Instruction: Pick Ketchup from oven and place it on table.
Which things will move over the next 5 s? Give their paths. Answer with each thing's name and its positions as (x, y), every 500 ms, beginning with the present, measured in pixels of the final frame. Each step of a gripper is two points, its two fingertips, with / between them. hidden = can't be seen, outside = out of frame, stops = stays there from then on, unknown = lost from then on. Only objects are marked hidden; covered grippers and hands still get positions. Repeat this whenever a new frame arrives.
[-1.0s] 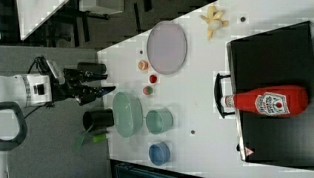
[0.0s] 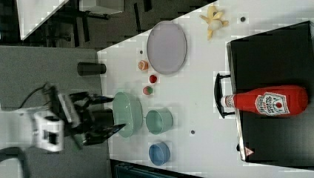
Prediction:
red ketchup bottle: (268, 101) (268, 101) (268, 101) (262, 101) (242, 103) (222, 105) (204, 105) (193, 100) (183, 95) (183, 92) (188, 91)
black two-finger gripper: (114, 99)/(126, 124) (186, 95)/(191, 126) (245, 91)/(247, 128) (257, 92)/(259, 129) (238, 93)/(239, 126) (219, 94)/(220, 124) (202, 94)/(203, 120) (192, 92)/(196, 111) (181, 89)/(189, 103) (177, 86)/(187, 99) (176, 82)/(186, 98)

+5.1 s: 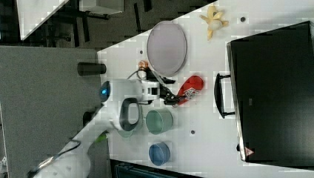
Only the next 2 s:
black two-finger gripper: (176, 82)/(186, 97) (68, 54)/(87, 73) (81, 65)/(97, 85) (95, 76)/(107, 97) (102, 82)/(112, 104)

